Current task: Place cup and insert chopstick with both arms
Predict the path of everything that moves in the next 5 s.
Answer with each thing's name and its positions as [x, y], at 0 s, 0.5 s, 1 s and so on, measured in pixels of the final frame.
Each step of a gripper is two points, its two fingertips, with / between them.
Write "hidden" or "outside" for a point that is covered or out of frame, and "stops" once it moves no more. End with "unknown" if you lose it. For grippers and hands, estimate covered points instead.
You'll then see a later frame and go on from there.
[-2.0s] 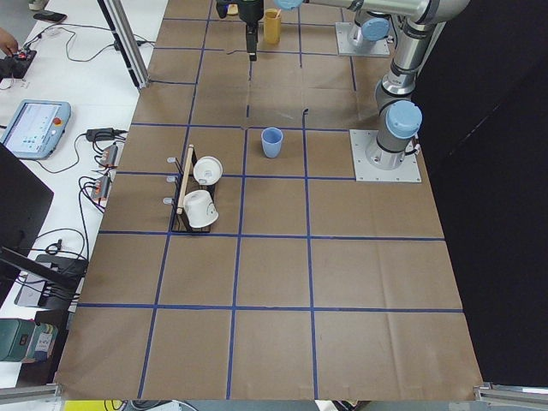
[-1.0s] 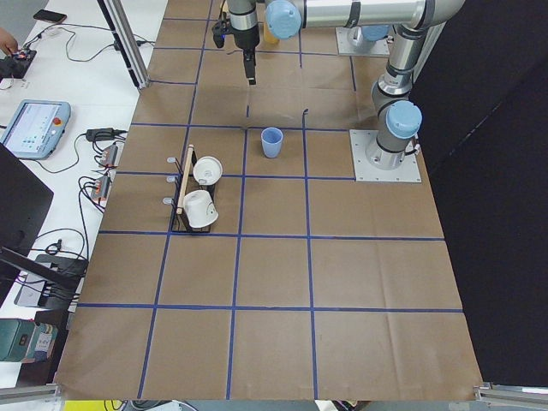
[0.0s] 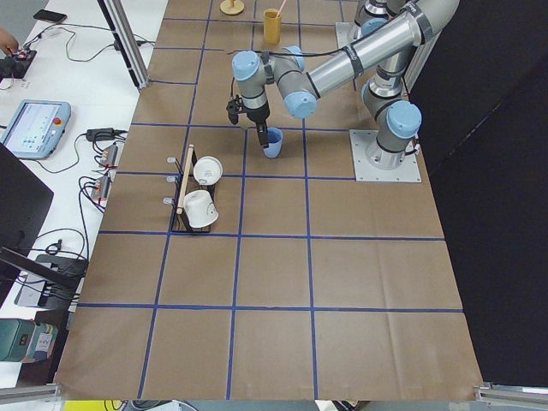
light blue cup: [271, 142] [272, 143] [270, 141] [263, 132] [256, 112] [249, 83] [247, 72] [249, 77] stops
robot's left gripper: [266, 147]/[265, 129] [269, 153]/[267, 137] [269, 151]/[269, 143] [266, 140]/[266, 139] [257, 109]/[257, 109] [251, 81]/[251, 80] [251, 73]/[251, 72] [252, 78]/[252, 77] [250, 74]/[247, 64] [244, 67]/[244, 50] [250, 61]/[250, 43]
robot's right gripper: outside outside outside outside outside [264, 1]/outside [279, 3]/outside [288, 6]/outside [291, 8]/outside stops

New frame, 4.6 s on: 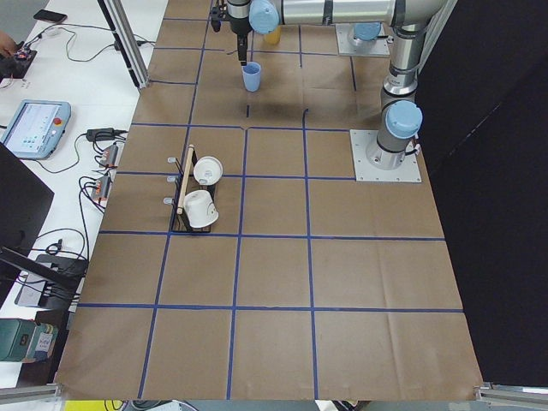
pink chopstick: hidden hidden hidden hidden hidden hidden hidden hidden [253, 30] [257, 32] [263, 35]
robot's left gripper: [245, 65]/[246, 48] [250, 63]/[250, 45] [253, 67]/[253, 50] [254, 66]/[254, 49] stops
robot's right gripper: [291, 10]/[284, 1] [289, 10]/[285, 4] [287, 7]/[286, 6] [285, 2]/[284, 1] outside outside outside outside [266, 9]/[264, 8] [267, 14]/[266, 14] [272, 21]/[270, 20]

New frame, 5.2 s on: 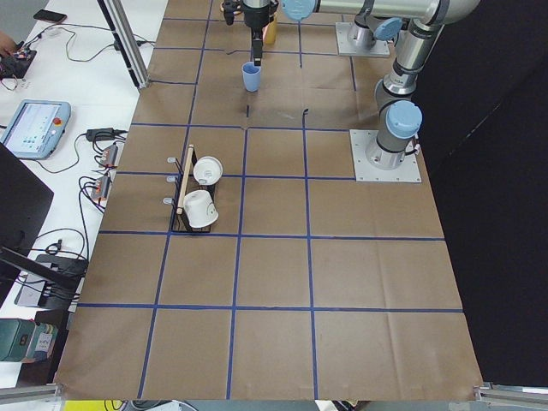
pink chopstick: [265, 36] [265, 42] [265, 49] [262, 54] [260, 58] stops
robot's right gripper: [273, 23]/[272, 23] [277, 29]/[276, 28] [275, 32]/[274, 31] [269, 39]/[268, 38] [269, 42]/[267, 41] [267, 39]/[256, 31] [255, 16]/[248, 4] outside outside outside outside

